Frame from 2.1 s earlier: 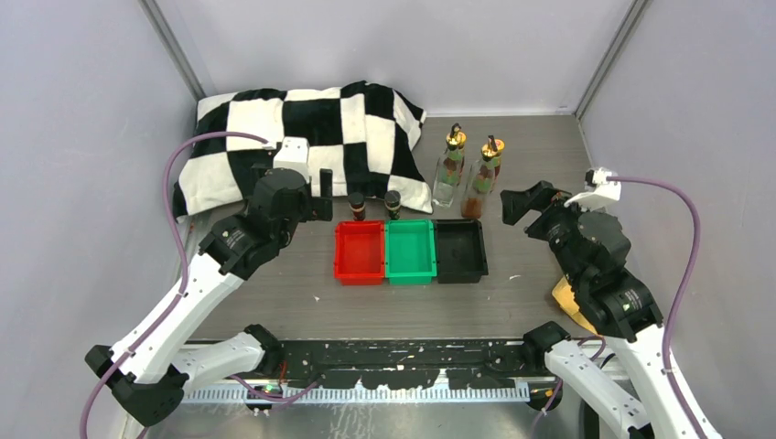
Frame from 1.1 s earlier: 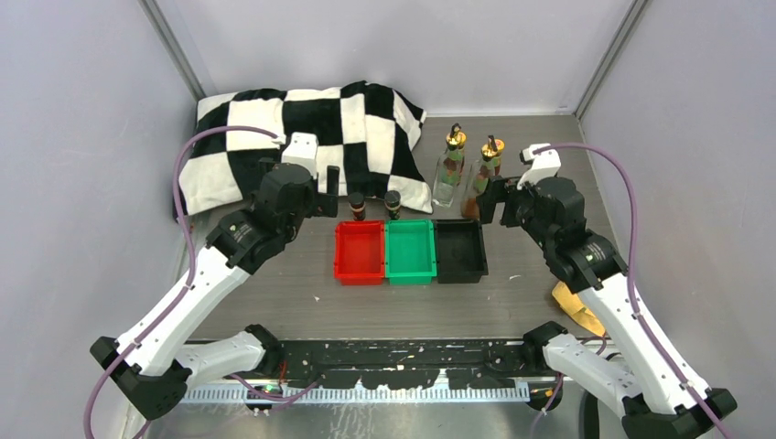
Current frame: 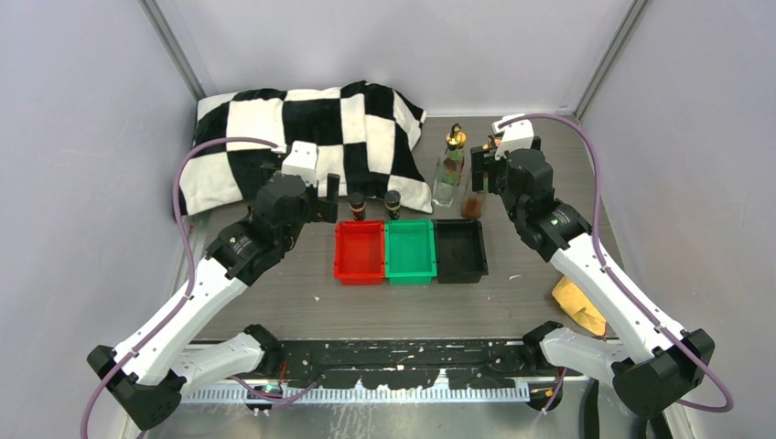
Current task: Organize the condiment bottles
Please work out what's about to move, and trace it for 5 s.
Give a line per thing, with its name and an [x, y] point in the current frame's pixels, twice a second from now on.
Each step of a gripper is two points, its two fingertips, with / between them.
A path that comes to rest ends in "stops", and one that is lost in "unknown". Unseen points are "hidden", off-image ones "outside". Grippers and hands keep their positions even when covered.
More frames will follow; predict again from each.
robot's right gripper: [478, 164]/[513, 158] [476, 148]/[512, 142] [473, 149]/[508, 143] [476, 152]/[511, 148] [480, 152]/[512, 151] [478, 152]/[508, 150] [479, 152]/[505, 151] [482, 153]/[498, 152] [482, 153]/[498, 152] [485, 153]/[500, 152] [489, 153]/[505, 153]

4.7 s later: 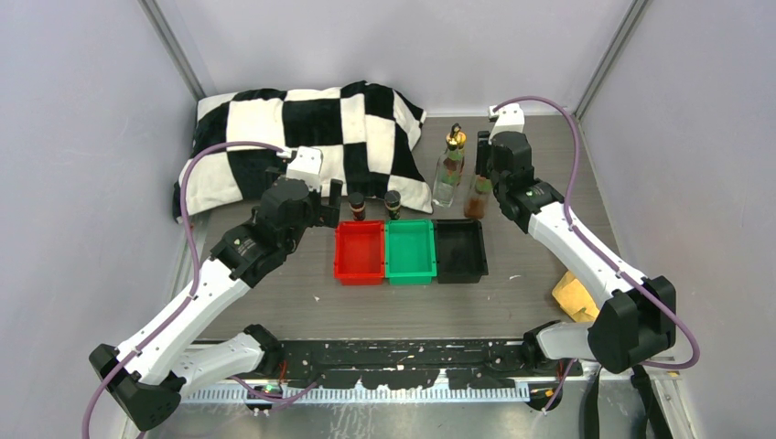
glass bottle with brown liquid: [484, 181] [491, 181] [504, 179] [515, 178] [522, 177] stops
robot's right gripper: [486, 153]/[502, 152] [494, 154]/[510, 153] [510, 152]/[526, 153] [520, 151]/[536, 152] [532, 148]/[548, 151] [532, 148]/[548, 150] [533, 147]/[548, 150] [527, 139]/[556, 146] [527, 129]/[557, 136] [476, 139]/[505, 136] [457, 151]/[485, 146]

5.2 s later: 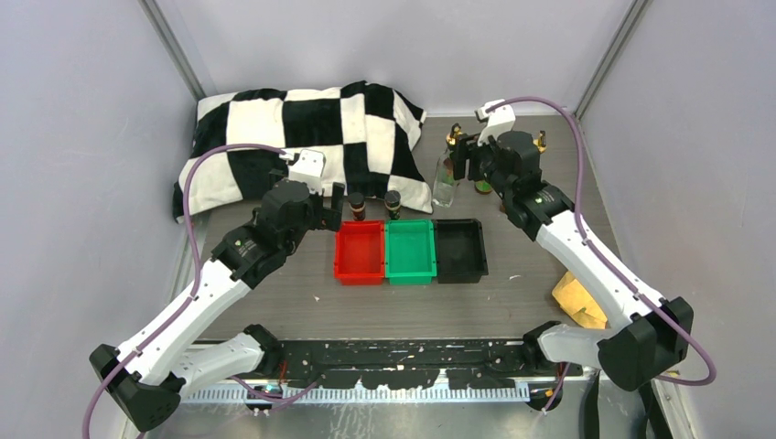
robot's right gripper: [452, 155]/[479, 148] [442, 162]/[467, 154] [436, 157]/[460, 148] [436, 145]/[456, 138] [441, 141]/[455, 137] stops

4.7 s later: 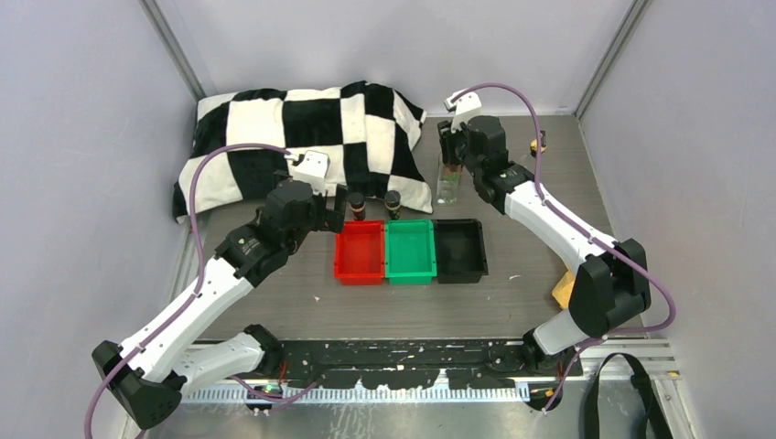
clear glass bottle with gold spout: [452, 166] [455, 165] [459, 160] [465, 168] [471, 195] [473, 218] [471, 230] [468, 237] [467, 239] stops
robot's right gripper: [442, 140]/[456, 135] [446, 139]/[460, 134] [452, 133]/[467, 127] [459, 136]/[475, 130] [466, 165]/[483, 158] [472, 188]/[488, 181] [469, 204]/[484, 197] [468, 211]/[483, 204] [465, 218]/[480, 211] [461, 220]/[476, 214] [453, 221]/[472, 212]

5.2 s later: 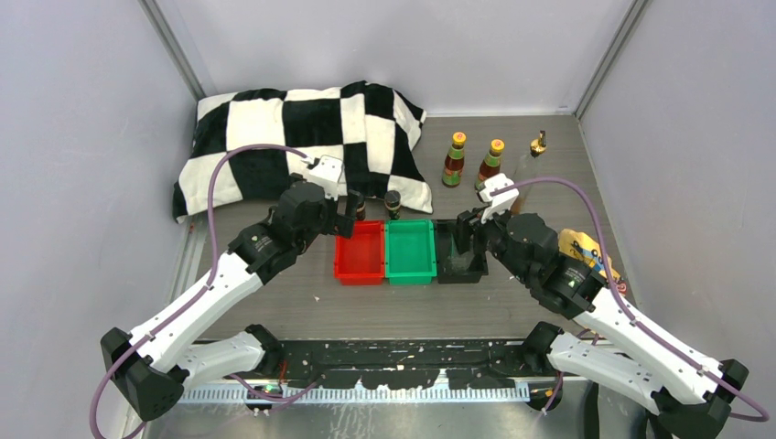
robot's left gripper: [314, 200]/[352, 212] [324, 192]/[362, 206] [390, 144]/[420, 169] [421, 131]/[442, 151] [440, 129]/[455, 149] [451, 133]/[462, 153] [451, 131]/[463, 149] [453, 128]/[466, 145] [458, 133]/[469, 150] stops
robot's right gripper: [448, 222]/[472, 210] [447, 200]/[475, 187] [459, 165]/[492, 155] [463, 160]/[499, 153] [460, 157]/[496, 149] [460, 154]/[497, 146] [458, 155]/[494, 148] stops

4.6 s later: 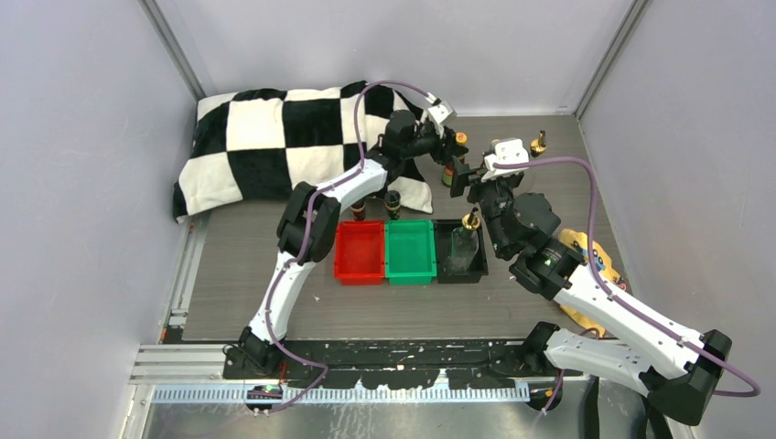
yellow-capped sauce bottle with green label: [453, 161] [455, 161] [456, 161] [457, 160] [453, 155] [446, 145] [437, 126] [399, 107] [347, 118] [318, 147] [290, 177]
robot's left gripper: [461, 138]/[469, 149] [462, 137]/[469, 146] [464, 138]/[470, 146] [463, 135]/[469, 143] [456, 132]/[464, 140] [452, 118]/[460, 126] [441, 96]/[451, 105] [403, 71]/[415, 80] [345, 73]/[361, 81] [302, 103]/[319, 106] [273, 131]/[290, 131]
robot's right gripper: [454, 156]/[490, 149] [453, 158]/[489, 150] [454, 158]/[490, 150] [455, 158]/[491, 151] [461, 158]/[497, 150] [469, 157]/[506, 151] [471, 161]/[508, 155] [470, 138]/[510, 131] [417, 119]/[456, 107] [386, 136]/[421, 123] [375, 159]/[407, 147]

